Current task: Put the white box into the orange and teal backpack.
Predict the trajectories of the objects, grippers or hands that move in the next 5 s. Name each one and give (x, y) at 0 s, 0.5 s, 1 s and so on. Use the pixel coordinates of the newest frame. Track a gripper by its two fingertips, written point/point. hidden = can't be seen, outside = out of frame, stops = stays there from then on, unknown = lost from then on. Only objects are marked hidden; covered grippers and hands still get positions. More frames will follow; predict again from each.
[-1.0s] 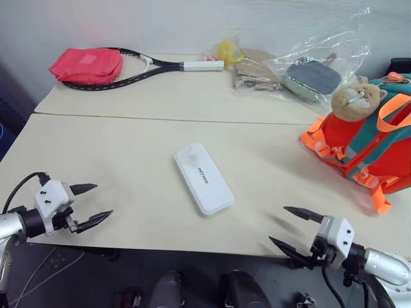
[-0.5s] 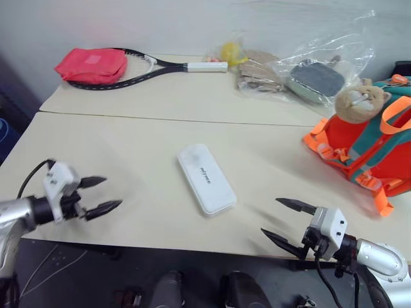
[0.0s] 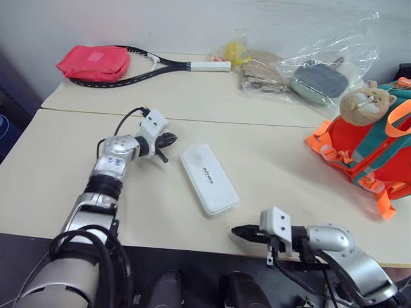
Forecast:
white box: (209, 179) (210, 179) (217, 180) (221, 186) (221, 187) (220, 185) (218, 181) (208, 176) (187, 170) (165, 164) (133, 149)
orange and teal backpack: (387, 139) (388, 139) (386, 138) (382, 136) (384, 137) (384, 137) (384, 137) (382, 137) (374, 134) (367, 131) (328, 132)
tan plush keychain: (365, 105) (366, 105) (364, 103) (359, 102) (361, 103) (361, 103) (361, 103) (357, 102) (345, 97) (333, 92) (283, 107)
left gripper: (177, 136)/(177, 138) (187, 144)/(188, 146) (187, 169)/(187, 173) (177, 188)/(176, 193) (172, 181)/(164, 188) (187, 173)/(177, 183) (200, 175)/(190, 182) (196, 174)/(186, 181) (176, 171)/(168, 179) (155, 169)/(149, 178) (125, 156)/(120, 167)
right gripper: (231, 230)/(231, 232) (231, 214)/(231, 216) (249, 197)/(249, 199) (264, 186)/(264, 188) (267, 188)/(267, 190) (263, 191)/(263, 193) (260, 193)/(260, 194) (265, 183)/(265, 186) (281, 162)/(282, 166) (297, 141)/(298, 145) (270, 144)/(271, 149)

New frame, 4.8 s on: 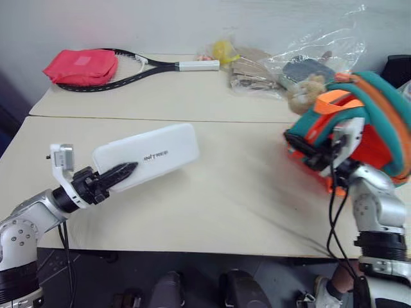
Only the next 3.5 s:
white box: (146, 157) (112, 136) (116, 114) (182, 116) (245, 117) hidden hidden hidden
orange and teal backpack: (352, 130) (292, 136) (259, 139) (261, 139) (260, 137) (261, 136) (259, 135) (252, 137)
tan plush keychain: (308, 96) (245, 124) (213, 141) (214, 145) (208, 136) (208, 133) (207, 132) (169, 123)
left gripper: (138, 163)/(133, 173) (105, 147)/(100, 159) (108, 130)/(103, 141) (174, 133)/(170, 128) (230, 134)/(229, 117) (207, 144)/(203, 114) (206, 150)/(200, 107) (173, 129)/(165, 109)
right gripper: (283, 133)/(285, 138) (249, 161)/(251, 165) (233, 175)/(235, 179) (231, 175)/(233, 179) (227, 172)/(229, 176) (225, 169)/(227, 173) (223, 168)/(225, 172) (229, 169)/(231, 174)

